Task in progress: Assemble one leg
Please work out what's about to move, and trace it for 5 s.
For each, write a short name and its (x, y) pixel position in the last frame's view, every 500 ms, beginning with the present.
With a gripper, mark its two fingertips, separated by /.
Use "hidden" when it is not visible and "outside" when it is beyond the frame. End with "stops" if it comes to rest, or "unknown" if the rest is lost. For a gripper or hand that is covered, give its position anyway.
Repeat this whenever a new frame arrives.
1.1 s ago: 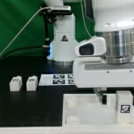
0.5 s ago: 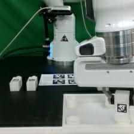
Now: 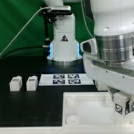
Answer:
white table leg with tags: (122, 108) (124, 108) (122, 107) (122, 107) (122, 107) (122, 107) (123, 107) (124, 107) stops
white square tabletop: (98, 110) (98, 107) (96, 111) (96, 111) (96, 111) (96, 111) (96, 111) (97, 110) (98, 109) (98, 110) (98, 111)
gripper: (120, 102)/(129, 108) (125, 101)/(128, 108) (118, 95)/(133, 110) (113, 96)/outside (109, 98)/outside (110, 102)/outside (116, 100)/(130, 99) (119, 100)/(132, 103) (126, 100)/(130, 106) (127, 99)/(130, 106) (129, 90)/(133, 102)

